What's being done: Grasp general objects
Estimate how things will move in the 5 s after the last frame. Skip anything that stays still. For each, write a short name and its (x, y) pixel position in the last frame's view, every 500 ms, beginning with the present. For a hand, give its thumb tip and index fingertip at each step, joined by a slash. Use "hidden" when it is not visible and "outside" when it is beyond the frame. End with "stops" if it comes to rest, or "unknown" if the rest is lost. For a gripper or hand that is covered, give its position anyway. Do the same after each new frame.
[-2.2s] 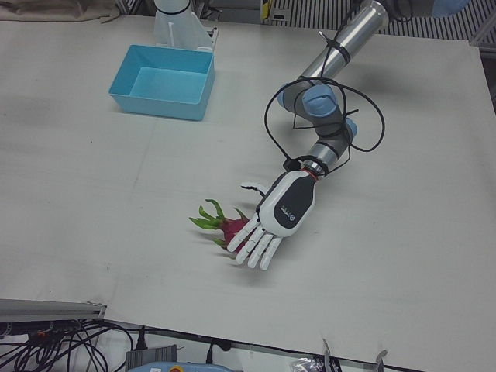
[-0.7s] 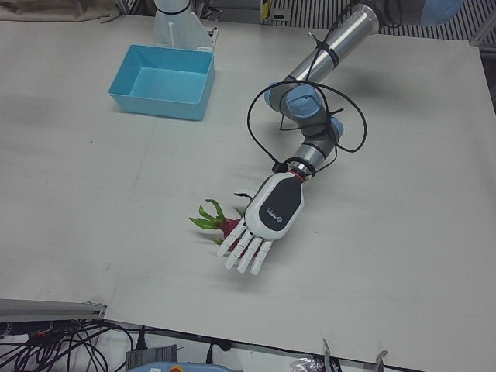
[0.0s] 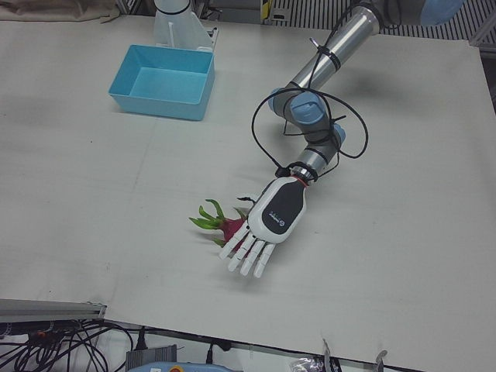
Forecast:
red dragon fruit with green leaves: (233, 231) (233, 231) (232, 231) (234, 229) (237, 224) (240, 219) (244, 215) (242, 209) (239, 202) (235, 194) (219, 187)
white five-fingered robot hand: (237, 198)/(221, 257) (236, 202)/(217, 260) (232, 201)/(217, 259) (231, 200)/(218, 254) (232, 199)/(221, 247) (233, 197)/(223, 239) (230, 202)/(227, 233) (226, 200)/(226, 228) (222, 194)/(223, 222) (217, 189)/(220, 217) (201, 182)/(202, 209)

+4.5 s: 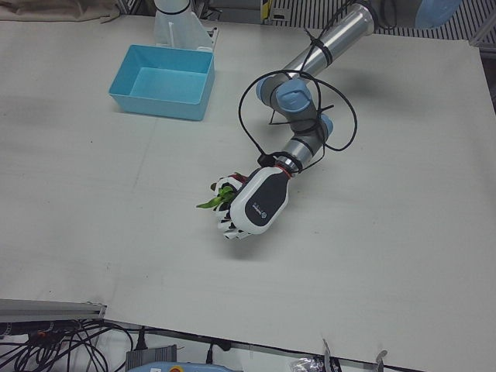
red dragon fruit with green leaves: (235, 194) (218, 186) (201, 179) (187, 156) (173, 133) (166, 113) (173, 98) (181, 92) (189, 85) (195, 78) (201, 71)
white five-fingered robot hand: (217, 188)/(219, 216) (200, 181)/(200, 209) (183, 174)/(182, 201) (170, 147)/(167, 175) (158, 121)/(152, 148) (152, 98)/(145, 126) (158, 83)/(152, 111) (165, 72)/(156, 99) (173, 62)/(159, 88) (179, 53)/(165, 79) (185, 45)/(171, 71)

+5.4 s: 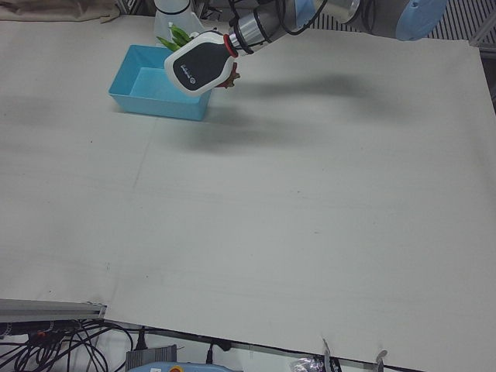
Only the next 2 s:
red dragon fruit with green leaves: (205, 64) (201, 61) (187, 55) (175, 46) (181, 72)
white five-fingered robot hand: (191, 38)/(177, 64) (187, 36)/(174, 61) (174, 29)/(160, 57) (162, 18)/(142, 58) (154, 13)/(119, 57)

